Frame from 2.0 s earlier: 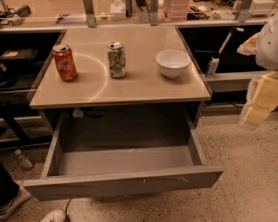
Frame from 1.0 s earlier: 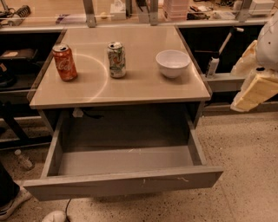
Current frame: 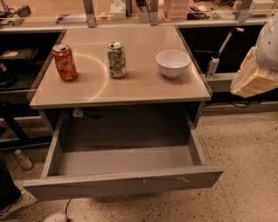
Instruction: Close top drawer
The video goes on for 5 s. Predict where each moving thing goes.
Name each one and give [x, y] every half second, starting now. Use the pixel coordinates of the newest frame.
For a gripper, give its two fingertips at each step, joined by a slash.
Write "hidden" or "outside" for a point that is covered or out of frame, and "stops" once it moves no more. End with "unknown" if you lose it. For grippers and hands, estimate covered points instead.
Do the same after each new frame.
robot gripper: [233, 91]/[232, 88] [234, 100]/[233, 96] [230, 137]/[230, 132] [223, 170]/[223, 166] [214, 183]/[214, 178] [205, 195]/[205, 191] [196, 201]/[196, 196] [188, 196]/[188, 192] [185, 191]/[185, 188] stops

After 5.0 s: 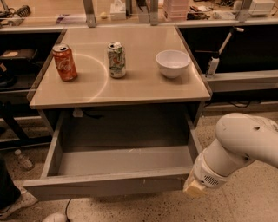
gray wooden drawer: [123, 153] [123, 148] [123, 143] stops
robot gripper: [185, 191]/[185, 188] [186, 211]/[191, 171] [186, 215]/[193, 165] [185, 209]/[190, 172] [183, 196]/[185, 180] [178, 185]/[179, 181] [172, 178]/[172, 175] [169, 173]/[169, 169] [165, 168]/[165, 165] stops

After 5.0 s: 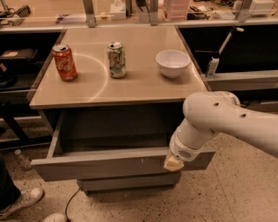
gray wooden drawer: [123, 142] [123, 137] [123, 131] [123, 131] [123, 131] [123, 131] [123, 131] [123, 131] [123, 131] [123, 131] [123, 128]
robot gripper: [166, 168]/[166, 164] [166, 185]/[170, 149] [166, 189]/[172, 144] [165, 183]/[170, 149] [164, 175]/[167, 153] [164, 166]/[165, 158] [160, 157]/[160, 153] [157, 150]/[157, 147] [156, 147]/[156, 144] [156, 146]/[156, 143] [155, 156]/[158, 134]

